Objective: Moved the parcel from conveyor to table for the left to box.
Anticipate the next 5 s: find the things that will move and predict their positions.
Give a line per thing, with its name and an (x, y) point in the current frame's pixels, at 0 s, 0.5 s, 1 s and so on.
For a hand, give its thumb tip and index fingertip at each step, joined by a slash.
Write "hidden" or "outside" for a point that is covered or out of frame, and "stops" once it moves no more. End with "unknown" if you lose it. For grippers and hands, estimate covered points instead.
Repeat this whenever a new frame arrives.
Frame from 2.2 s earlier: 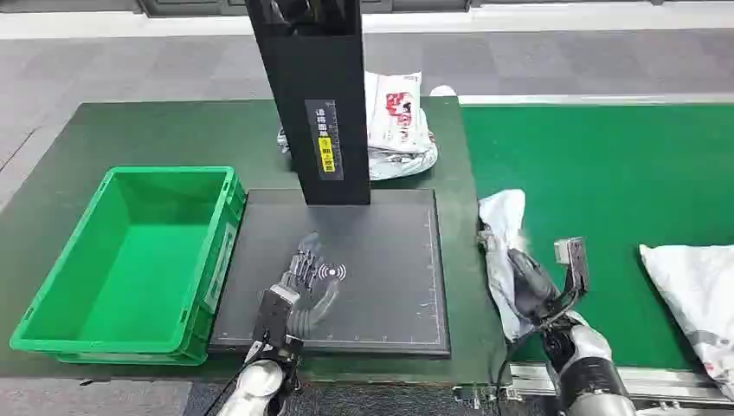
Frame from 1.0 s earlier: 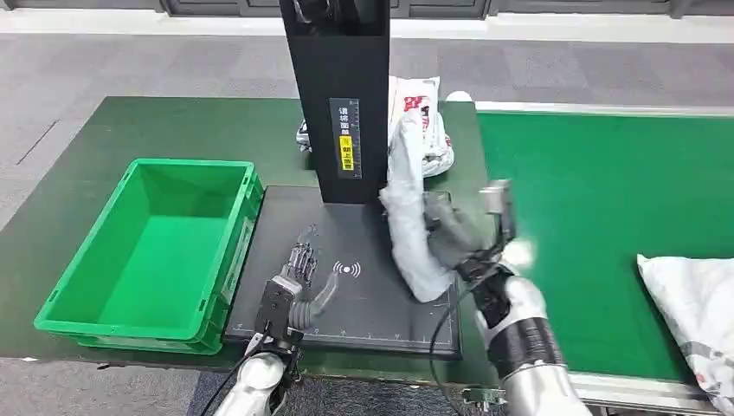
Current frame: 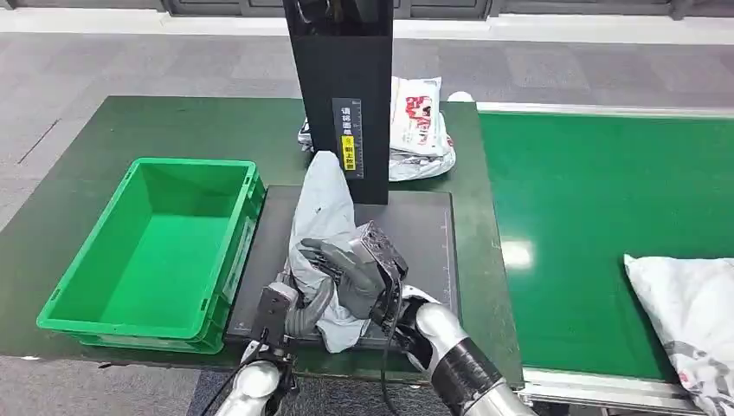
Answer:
small plain white mailer bag: (326, 253) (333, 259) (329, 290) (324, 287) (287, 249) (200, 191) (125, 151) (139, 152) (172, 173) (204, 194) (204, 198)
white mailer bag with red print: (695, 330) (690, 330) (686, 330) (681, 329) (676, 329) (670, 329) (666, 329) (661, 328) (656, 327) (650, 326) (644, 326)
left robot hand: (329, 280)/(303, 245) (326, 282)/(300, 252) (317, 299)/(295, 275) (316, 295)/(288, 274) (284, 279)/(255, 255) (216, 250)/(183, 221) (169, 214)/(131, 181) (181, 189)/(150, 156) (196, 180)/(163, 142) (211, 171)/(175, 128) (195, 147)/(149, 97)
right robot hand: (305, 242)/(310, 254) (327, 241)/(315, 242) (487, 245)/(481, 207) (701, 296)/(697, 263) (720, 309)/(717, 282) (692, 308)/(711, 283) (658, 305)/(709, 284) (649, 301)/(707, 285) (647, 301)/(704, 284) (646, 301)/(702, 283) (648, 308)/(703, 290)

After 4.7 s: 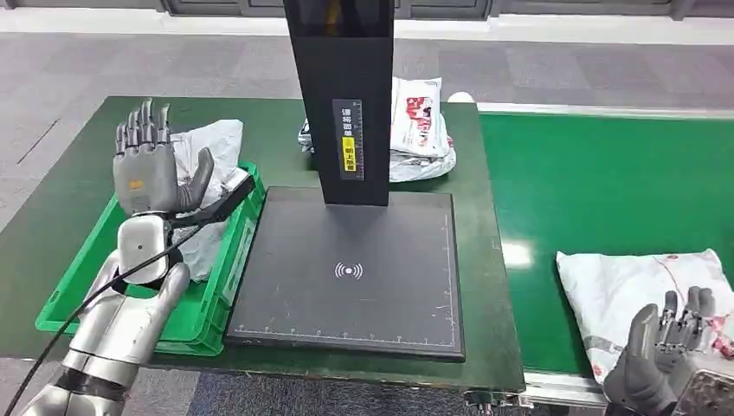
white mailer bag with red print: (648, 326) (641, 326) (633, 326) (626, 324) (618, 323) (602, 316) (573, 302) (554, 275) (523, 209) (498, 191) (456, 190)
large mailer bag with grey and red print: hidden hidden (732, 251) (730, 257) (728, 263) (724, 270) (717, 279) (720, 285) (720, 287) (718, 291) (715, 295)
left robot hand: (205, 151)/(166, 105) (187, 145)/(137, 92) (202, 162)/(151, 105) (265, 213)/(231, 156) (328, 265)/(311, 206) (364, 297)/(357, 238) (359, 300)/(351, 241) (356, 299)/(346, 240) (357, 300)/(349, 242) (362, 297)/(353, 241) (358, 294)/(346, 242)
right robot hand: (649, 307)/(705, 288) (647, 309)/(702, 291) (646, 315)/(697, 298) (645, 327)/(692, 311) (645, 339)/(687, 324) (630, 332)/(663, 320) (594, 299)/(611, 290) (577, 264)/(594, 264) (561, 175)/(579, 178) (546, 157)/(565, 163) (494, 162)/(514, 166)

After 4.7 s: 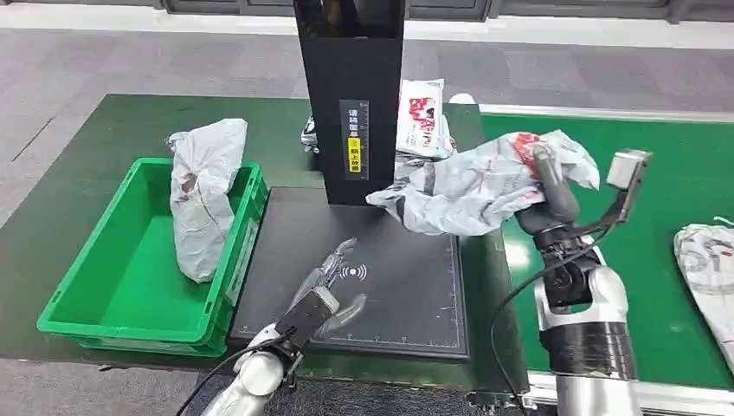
small plain white mailer bag: (206, 198) (206, 198) (206, 198) (206, 198) (206, 198) (206, 198) (206, 198) (206, 198) (205, 198) (201, 198) (191, 198)
white mailer bag with red print: (487, 184) (434, 194) (381, 204) (328, 214) (320, 222) (306, 233) (288, 236) (265, 239) (246, 245) (216, 196) (138, 185)
large mailer bag with grey and red print: (717, 293) (715, 297) (712, 301) (710, 305) (707, 308) (704, 310) (700, 312) (695, 313) (691, 313) (687, 313) (683, 313)
left robot hand: (364, 296)/(354, 240) (354, 292)/(340, 244) (345, 288)/(325, 248) (336, 284)/(311, 252) (315, 294)/(289, 256) (295, 305)/(268, 264) (291, 293)/(255, 260) (270, 245)/(221, 233) (226, 185)/(188, 180) (147, 110)/(116, 117) (52, 88)/(30, 107)
right robot hand: (540, 151)/(560, 157) (463, 169)/(484, 172) (386, 187)/(408, 186) (309, 206)/(331, 200) (325, 231)/(342, 221) (386, 273)/(390, 255) (478, 282)/(477, 262) (602, 296)/(607, 270) (596, 295)/(623, 277) (585, 301)/(618, 279) (580, 301)/(616, 278)

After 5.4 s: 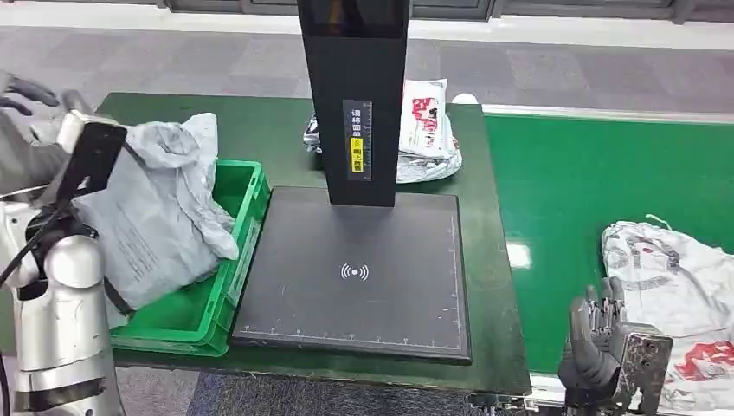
white mailer bag with red print: (147, 215) (133, 239) (133, 239) (133, 239) (133, 239) (133, 239) (133, 239) (133, 240) (132, 242) stops
large mailer bag with grey and red print: (679, 313) (674, 313) (670, 313) (665, 313) (661, 313) (655, 313) (648, 312) (635, 309) (614, 302) (593, 295) (584, 298)
left robot hand: (71, 93)/(56, 99) (177, 124)/(133, 77) (166, 130)/(132, 90) (205, 218)/(181, 174) (276, 267)/(258, 222) (290, 273)/(272, 231) (304, 275)/(286, 230) (315, 274)/(298, 228) (324, 274)/(309, 230) (334, 274)/(320, 231) (333, 272)/(318, 229)
right robot hand: (578, 299)/(615, 278) (585, 303)/(620, 282) (585, 306)/(620, 284) (601, 311)/(640, 291) (610, 309)/(655, 290) (617, 314)/(667, 296) (639, 328)/(697, 311) (644, 333)/(699, 315) (601, 322)/(649, 308) (559, 310)/(599, 300) (555, 310)/(592, 299)

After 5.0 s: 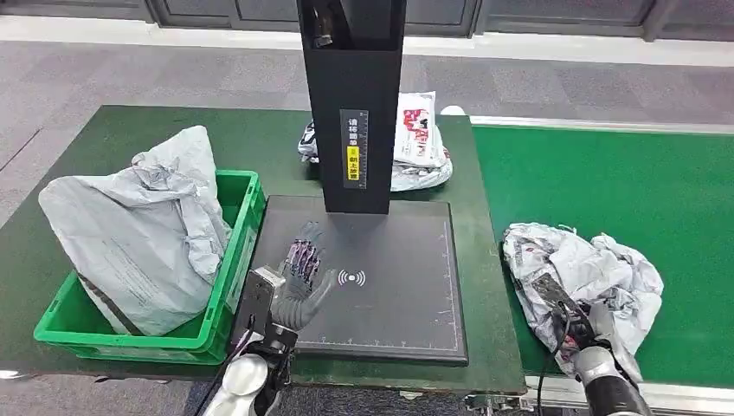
large mailer bag with grey and red print: (584, 298) (576, 290) (601, 246) (535, 242) (448, 248) (360, 254) (368, 260) (366, 262) (368, 268) (371, 274) (372, 276)
left robot hand: (333, 272)/(318, 229) (322, 279)/(307, 237) (316, 284)/(299, 239) (314, 282)/(296, 237) (313, 278)/(294, 235) (312, 274)/(292, 233) (297, 268)/(288, 234) (315, 279)/(292, 239) (322, 289)/(299, 239) (329, 298)/(306, 238) (359, 305)/(352, 250)
right robot hand: (555, 310)/(592, 299) (552, 300)/(579, 292) (601, 283)/(614, 270) (547, 277)/(559, 263) (467, 274)/(482, 260) (387, 271)/(405, 256) (403, 282)/(421, 265) (400, 278)/(421, 267) (474, 268)/(474, 242) (547, 258)/(528, 217) (571, 255)/(555, 210)

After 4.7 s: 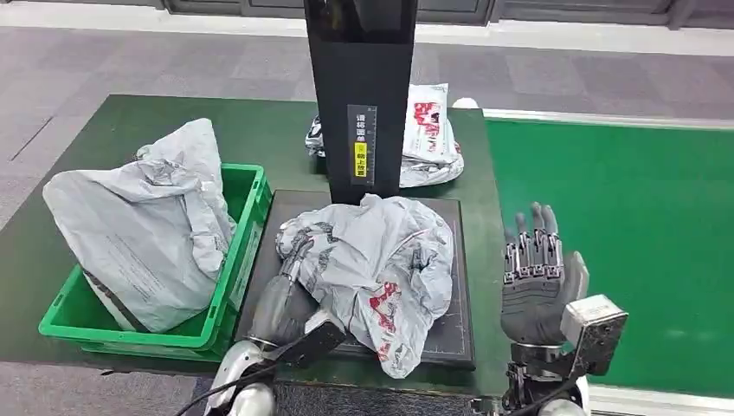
large mailer bag with grey and red print: (372, 276) (372, 276) (371, 273) (358, 265) (321, 242) (252, 210) (128, 195) (71, 193) (91, 201) (123, 211) (156, 221)
left robot hand: (331, 302)/(309, 238) (377, 307)/(380, 259) (402, 309)/(417, 273) (387, 303)/(397, 269) (333, 268)/(329, 240) (236, 219)/(212, 209) (91, 208)/(68, 200) (20, 182)/(0, 177) (55, 166)/(35, 161) (113, 167)/(95, 155) (172, 168)/(154, 149)
right robot hand: (577, 254)/(549, 207) (568, 256)/(558, 212) (553, 257)/(561, 215) (539, 259)/(558, 218) (545, 268)/(563, 229) (552, 279)/(573, 243) (550, 281)/(571, 244) (549, 282)/(570, 244) (550, 283)/(571, 245) stops

